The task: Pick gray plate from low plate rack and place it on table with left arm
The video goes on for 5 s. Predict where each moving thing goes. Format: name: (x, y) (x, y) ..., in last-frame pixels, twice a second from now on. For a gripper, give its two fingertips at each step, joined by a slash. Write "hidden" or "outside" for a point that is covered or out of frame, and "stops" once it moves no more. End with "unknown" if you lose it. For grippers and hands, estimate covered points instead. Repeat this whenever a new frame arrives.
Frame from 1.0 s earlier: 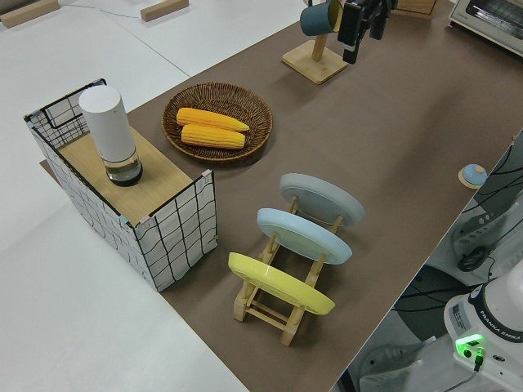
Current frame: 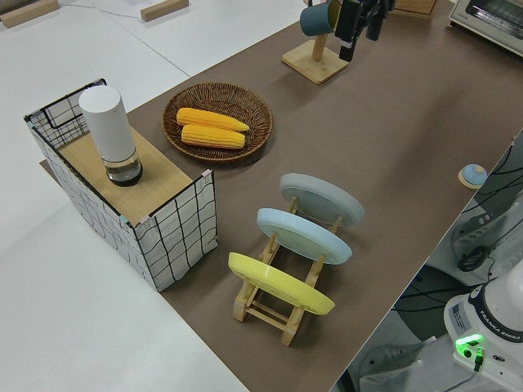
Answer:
gray plate: (322, 200) (322, 200) (322, 200) (322, 200) (323, 199) (326, 186) (331, 166) (351, 135) (377, 99) (386, 92) (387, 99)
robot gripper: (346, 60)/(372, 39) (327, 125)/(351, 100) (311, 185)/(332, 156) (305, 211)/(325, 181) (312, 205)/(320, 194) (319, 190)/(322, 186) (325, 168)/(328, 164) (345, 136)/(348, 132) (370, 100)/(373, 96) (375, 100)/(377, 95) (374, 110)/(376, 105)

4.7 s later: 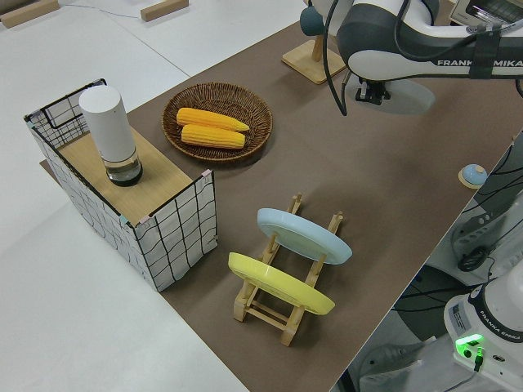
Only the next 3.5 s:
gray plate: (389, 91) (385, 106) (382, 122) (378, 137) (370, 148) (364, 156) stops
robot gripper: (375, 102)/(378, 97) (373, 117)/(375, 112) (371, 131)/(373, 126) (368, 144)/(370, 138) (361, 151)/(367, 137) (354, 142)/(364, 123) (344, 100)/(362, 80) (334, 58)/(360, 36)

